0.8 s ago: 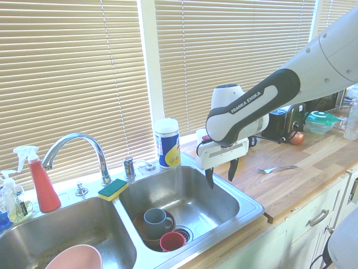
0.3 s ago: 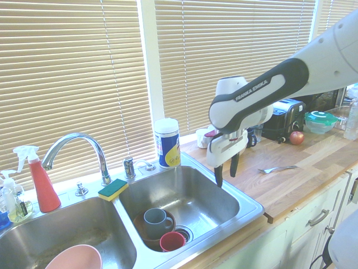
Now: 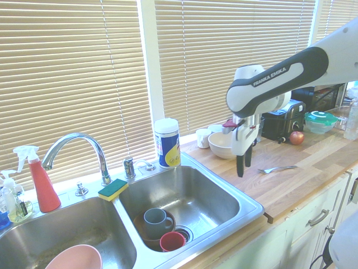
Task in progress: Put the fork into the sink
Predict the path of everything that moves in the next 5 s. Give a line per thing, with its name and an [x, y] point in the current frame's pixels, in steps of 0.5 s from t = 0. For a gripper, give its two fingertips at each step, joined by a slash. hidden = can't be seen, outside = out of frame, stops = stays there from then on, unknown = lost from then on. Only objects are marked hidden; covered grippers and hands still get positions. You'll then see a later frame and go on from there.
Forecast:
metal fork: [277, 169] [277, 169] [277, 169] [277, 169] [277, 169] [277, 169] [279, 169] [272, 165] [234, 173] [202, 189] [189, 201]
robot gripper: [241, 177]/[248, 166] [272, 165]/[267, 155] [281, 168]/[275, 159] [281, 174]/[275, 164] [279, 174]/[274, 167] [276, 172]/[273, 168] [275, 171]/[274, 168] [267, 166]/[267, 164] [228, 174]/[230, 172] [197, 189]/[199, 188] [185, 200]/[187, 199]

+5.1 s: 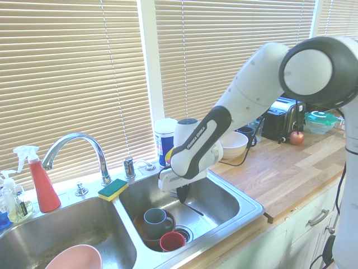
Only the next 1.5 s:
metal fork: [186, 204] [184, 222] [185, 227] [186, 229]
robot gripper: [182, 203]/[183, 202] [181, 221]/[183, 220] [182, 224]/[185, 223] [179, 221]/[186, 219]

